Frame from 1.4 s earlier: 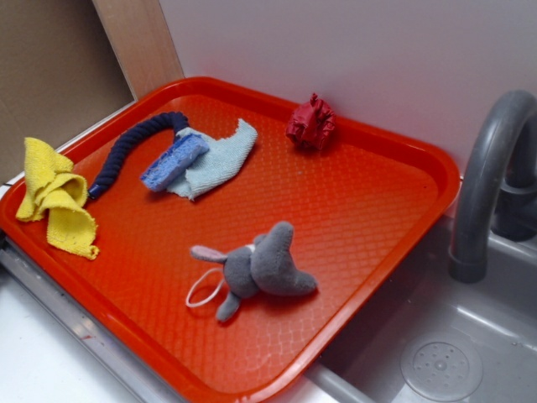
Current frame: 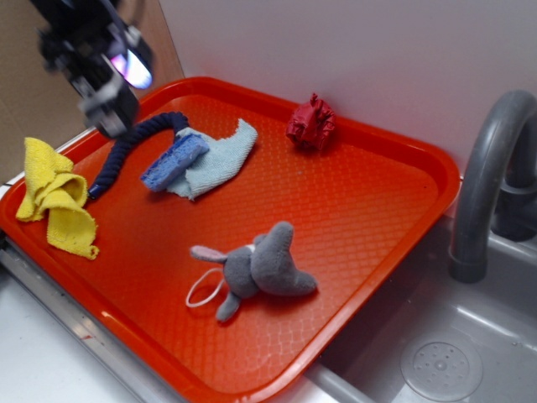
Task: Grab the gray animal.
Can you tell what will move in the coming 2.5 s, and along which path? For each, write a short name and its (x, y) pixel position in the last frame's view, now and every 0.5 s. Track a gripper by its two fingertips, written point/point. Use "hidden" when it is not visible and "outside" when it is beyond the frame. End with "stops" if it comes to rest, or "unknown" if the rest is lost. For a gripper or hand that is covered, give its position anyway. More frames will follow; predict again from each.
gray plush animal: (258, 270) (258, 270) (265, 269) (273, 264) (210, 180) (107, 54)
robot's right gripper: (152, 87)/(142, 125) (250, 178)/(218, 221) (297, 245)/(262, 292) (312, 267)/(288, 308) (257, 199)/(251, 228) (136, 49)/(151, 64)

